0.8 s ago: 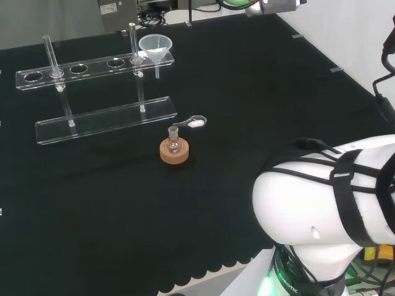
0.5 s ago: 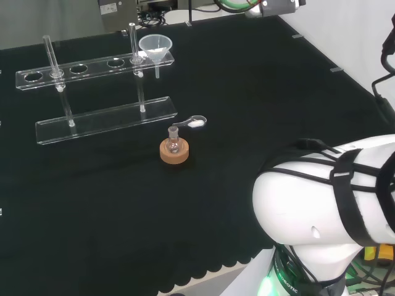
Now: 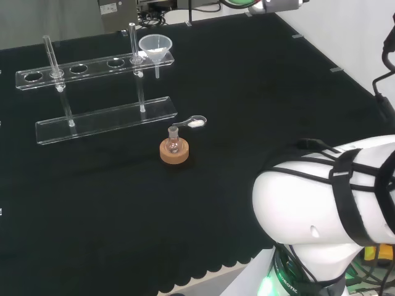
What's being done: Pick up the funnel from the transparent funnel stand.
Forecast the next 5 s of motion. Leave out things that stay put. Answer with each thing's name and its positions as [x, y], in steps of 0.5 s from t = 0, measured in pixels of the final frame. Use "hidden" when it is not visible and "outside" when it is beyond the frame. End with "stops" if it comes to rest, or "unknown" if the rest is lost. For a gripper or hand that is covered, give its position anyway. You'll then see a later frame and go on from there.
robot's hand: outside outside outside outside [172, 1] [158, 20] [154, 30] [149, 39] [149, 43] [150, 44] [150, 46]

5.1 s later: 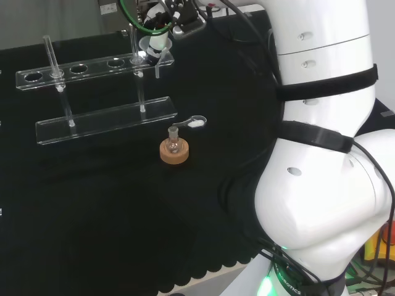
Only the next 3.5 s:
clear plastic funnel: [156, 49] [156, 49] [156, 49] [156, 48] [158, 35] [160, 20] [169, 12] [178, 15]
robot's hand: [150, 46] [150, 48] [147, 49] [151, 49] [152, 38] [155, 22] [164, 12] [174, 15]

